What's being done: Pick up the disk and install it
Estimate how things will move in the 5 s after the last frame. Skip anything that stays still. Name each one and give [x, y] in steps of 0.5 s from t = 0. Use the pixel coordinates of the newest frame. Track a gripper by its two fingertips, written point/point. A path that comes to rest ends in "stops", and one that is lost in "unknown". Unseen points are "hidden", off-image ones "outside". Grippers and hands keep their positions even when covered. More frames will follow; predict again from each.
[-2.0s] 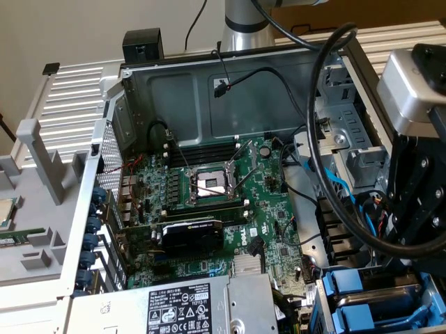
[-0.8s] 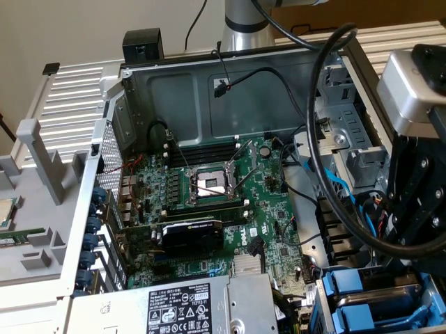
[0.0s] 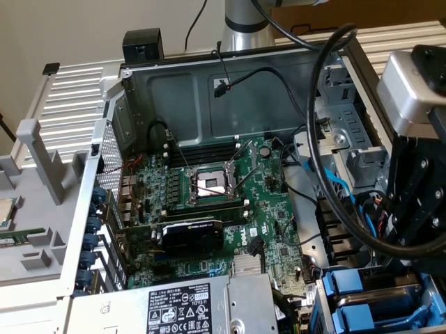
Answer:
black robot gripper: [386, 269]/[405, 270] [386, 269]/[405, 270] [386, 269]/[405, 270] [386, 269]/[405, 270] [386, 269]/[405, 270] [386, 268]/[408, 270] [387, 266]/[412, 271] [387, 265]/[416, 272] [387, 264]/[420, 272] [388, 260]/[418, 268] [389, 255]/[415, 265]

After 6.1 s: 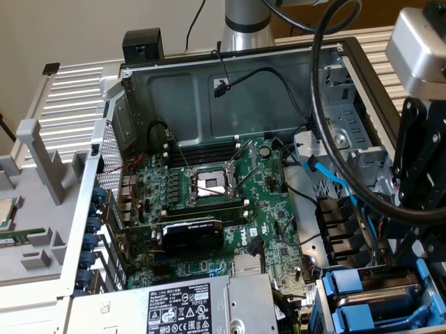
black robot gripper: [392, 246]/[410, 257] [393, 246]/[410, 256] [394, 245]/[411, 256] [394, 245]/[412, 255] [395, 244]/[412, 254] [396, 244]/[412, 254] [396, 244]/[411, 253] [396, 244]/[410, 253] [396, 249]/[409, 256] [396, 254]/[407, 259] [396, 258]/[405, 262]

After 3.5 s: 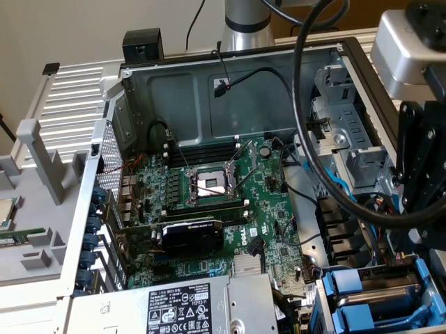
black robot gripper: [396, 244]/[410, 253] [396, 249]/[409, 256] [396, 254]/[407, 259] [396, 258]/[405, 262] [396, 260]/[404, 263] [394, 260]/[403, 263] [392, 260]/[400, 263] [390, 260]/[398, 263] [389, 260]/[397, 263] stops

